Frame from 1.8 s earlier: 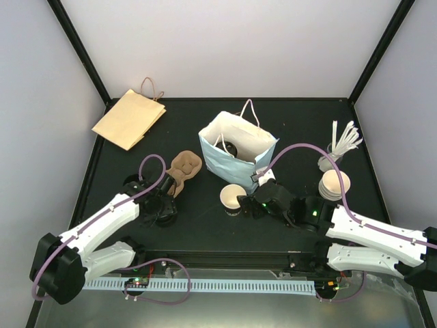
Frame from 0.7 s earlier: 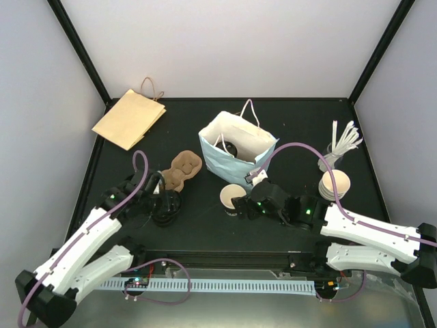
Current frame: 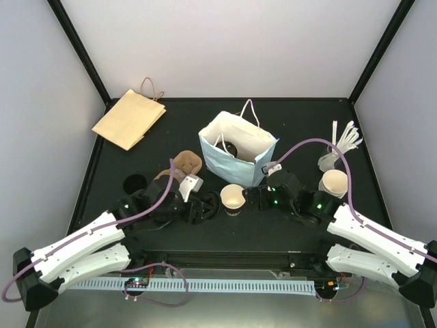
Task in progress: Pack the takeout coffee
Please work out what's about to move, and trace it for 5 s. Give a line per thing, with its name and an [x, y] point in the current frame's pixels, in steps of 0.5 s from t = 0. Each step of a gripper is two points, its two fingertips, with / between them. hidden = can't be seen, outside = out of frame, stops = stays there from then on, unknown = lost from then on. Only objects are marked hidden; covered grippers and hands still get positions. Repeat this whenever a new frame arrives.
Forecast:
black plastic lid: [209, 204] [220, 197] [228, 196] [232, 197] [234, 197] [234, 197] [234, 197] [234, 197] [234, 196] [234, 200] [233, 205]
left gripper: [204, 217]/[208, 195] [213, 211]/[221, 189] [220, 211]/[232, 190] [224, 211]/[238, 192] [226, 210]/[242, 193] [228, 210]/[244, 194] [229, 210]/[245, 197] [229, 210]/[245, 197] [228, 208]/[245, 195] [226, 210]/[244, 197] [224, 214]/[243, 201]
right gripper: [247, 206]/[242, 191] [251, 208]/[246, 191] [251, 208]/[247, 191] [252, 209]/[248, 192] [253, 210]/[250, 192] [256, 209]/[254, 191] [259, 207]/[256, 193] [256, 204]/[252, 193] [254, 201]/[250, 191] [256, 202]/[252, 193] [259, 205]/[255, 196]

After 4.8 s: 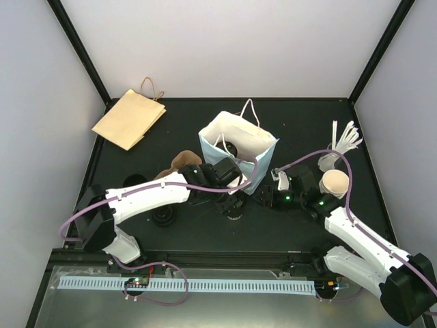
black paper coffee cup: [234, 206] [232, 212] [231, 215] stops
black plastic lid: [234, 203] [232, 209] [231, 213] stops
left gripper: [225, 212]/[243, 200] [222, 219]/[241, 205] [221, 225]/[240, 209] [221, 225]/[240, 210] [221, 225]/[240, 210] [221, 225]/[240, 210] [221, 225]/[241, 210] [222, 225]/[242, 209] [223, 225]/[242, 208] [222, 226]/[244, 208] [220, 228]/[246, 205]
right gripper: [259, 204]/[255, 195] [259, 206]/[255, 197] [259, 208]/[254, 199] [256, 210]/[251, 201] [251, 211]/[248, 201] [249, 211]/[245, 202] [248, 211]/[245, 202] [252, 213]/[248, 203] [254, 215]/[250, 206] [250, 216]/[246, 206] [246, 218]/[242, 206]

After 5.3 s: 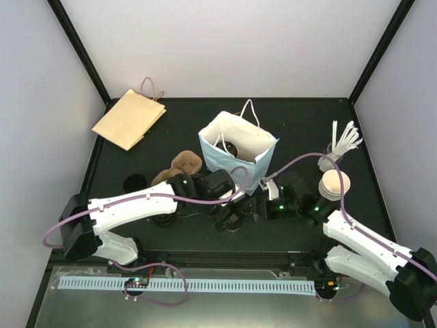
left gripper: [218, 228]/[248, 204] [217, 228]/[247, 202] [207, 213]/[220, 198] [210, 213]/[217, 201] [214, 215]/[218, 202] stops
right gripper: [244, 218]/[240, 206] [244, 219]/[240, 207] [236, 225]/[232, 208] [233, 231]/[224, 213] [231, 235]/[220, 217] [232, 236]/[220, 219] [231, 236]/[219, 219] [231, 236]/[219, 219] [232, 234]/[219, 218] [234, 233]/[220, 216] [236, 230]/[224, 212]

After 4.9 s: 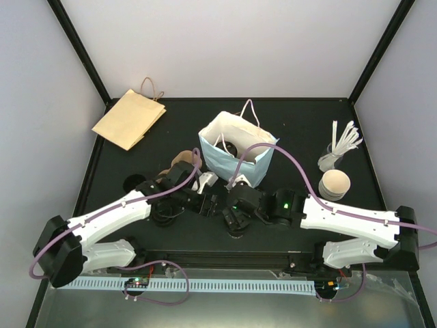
left gripper: [218, 215]/[221, 203] [210, 211]/[216, 200] [205, 220]/[216, 208] [213, 228]/[229, 215] [221, 235]/[242, 222] [226, 237]/[248, 224] [228, 239]/[248, 227] [217, 223]/[233, 208] [199, 198]/[208, 183] [193, 189]/[199, 177] [192, 187]/[197, 177]
right gripper: [236, 231]/[223, 213] [239, 221]/[228, 203] [244, 215]/[236, 198] [256, 209]/[252, 189] [269, 202]/[267, 180] [274, 199]/[274, 176] [271, 204]/[270, 181] [260, 216]/[254, 195] [239, 235]/[227, 216] [232, 243]/[218, 226] [231, 243]/[217, 227]

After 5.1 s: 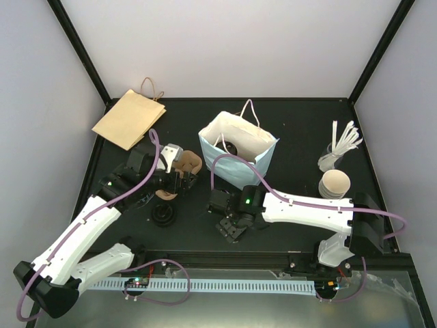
black paper coffee cup: [236, 225] [236, 225] [233, 215] [230, 201] [235, 165] [250, 138] hidden [241, 171] [246, 193] stops
black plastic lid: [236, 223] [236, 223] [234, 213] [233, 198] [243, 163] [260, 139] hidden [244, 171] [250, 193] stops
light blue paper bag: [238, 152] [238, 152] [238, 152] [238, 152] [238, 152] [238, 152] [235, 155] [227, 166] [229, 195] [234, 197] [235, 196]
lidded black coffee cup: [229, 151] [229, 151] [229, 151] [229, 151] [229, 151] [229, 151] [226, 153] [219, 164] [215, 189] [218, 193] [218, 192]
brown pulp cup carrier: hidden hidden hidden hidden hidden hidden hidden [228, 172] [228, 188] [232, 189] [232, 188]
left gripper: [191, 187]/[197, 177] [189, 187]/[195, 177] [186, 180]/[192, 168] [181, 169]/[187, 156] [182, 145]/[187, 134] [199, 135]/[204, 126] [205, 136]/[211, 128] [201, 139]/[207, 129] [199, 159]/[212, 148] [207, 189]/[226, 178] [211, 199]/[230, 188]
right gripper: [231, 243]/[216, 226] [231, 243]/[217, 226] [233, 233]/[220, 216] [236, 220]/[223, 203] [248, 187]/[236, 165] [258, 164]/[250, 136] [249, 170]/[240, 149] [246, 190]/[234, 172] [255, 205]/[243, 187] [259, 207]/[248, 189] [258, 207]/[247, 188]

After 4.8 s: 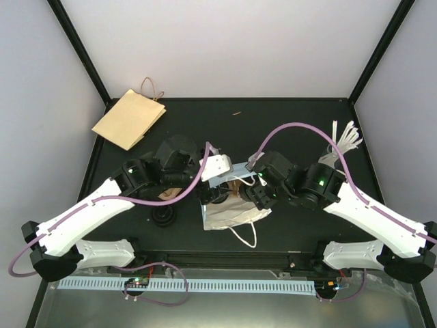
black paper coffee cup: [249, 192] [249, 190] [249, 187] [251, 184] [249, 183] [245, 187] [243, 193] [242, 198] [241, 203] [239, 205] [238, 206]
black plastic lid: [252, 193] [252, 190] [253, 188] [255, 185] [254, 184] [249, 189] [246, 196] [244, 202] [242, 207] [240, 210] [239, 211]
light blue paper bag: [235, 196] [234, 195] [233, 194] [234, 194] [234, 192] [235, 191] [233, 194] [231, 199] [228, 205] [227, 207] [226, 209]
lidded black coffee cup: [218, 192] [217, 191] [217, 191] [218, 191] [218, 190] [218, 190] [217, 192] [213, 197] [210, 201] stops
left gripper: [211, 201]/[229, 190] [212, 196]/[230, 185] [214, 191]/[230, 179] [220, 175]/[235, 163] [223, 170]/[236, 159] [224, 167]/[237, 157] [221, 172]/[234, 162] [215, 179]/[227, 170] [210, 187]/[221, 177] [207, 191]/[218, 183] [207, 194]/[218, 186]
right gripper: [258, 207]/[247, 188] [258, 206]/[247, 187] [259, 205]/[247, 186] [260, 202]/[249, 179] [258, 201]/[249, 178] [250, 204]/[240, 182] [245, 207]/[233, 190] [248, 207]/[232, 196] [250, 207]/[230, 203] [250, 207]/[228, 206] [250, 207]/[226, 207]

